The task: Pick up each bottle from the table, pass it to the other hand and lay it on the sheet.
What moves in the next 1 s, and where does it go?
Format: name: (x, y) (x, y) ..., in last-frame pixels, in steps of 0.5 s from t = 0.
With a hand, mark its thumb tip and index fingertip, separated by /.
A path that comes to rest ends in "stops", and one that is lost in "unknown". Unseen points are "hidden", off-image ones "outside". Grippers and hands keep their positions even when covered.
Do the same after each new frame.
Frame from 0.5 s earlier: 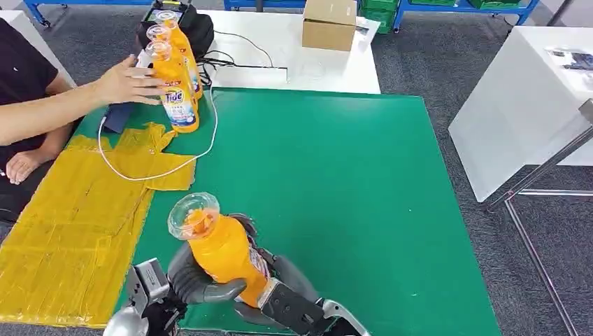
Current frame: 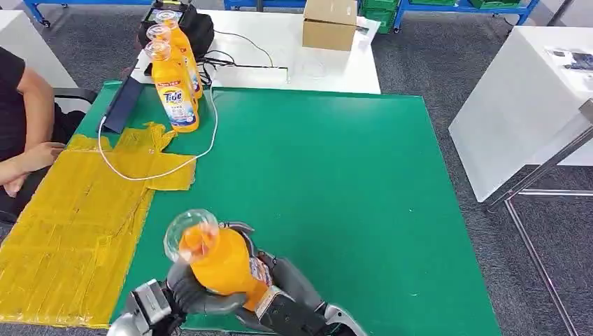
orange detergent bottle: (228, 265) (167, 225) (114, 231)
left robot hand: (245, 298)/(253, 229) (185, 247)/(187, 194) (141, 247)/(145, 198)
right robot hand: (229, 308)/(233, 238) (284, 297)/(302, 209) (291, 299)/(303, 209)

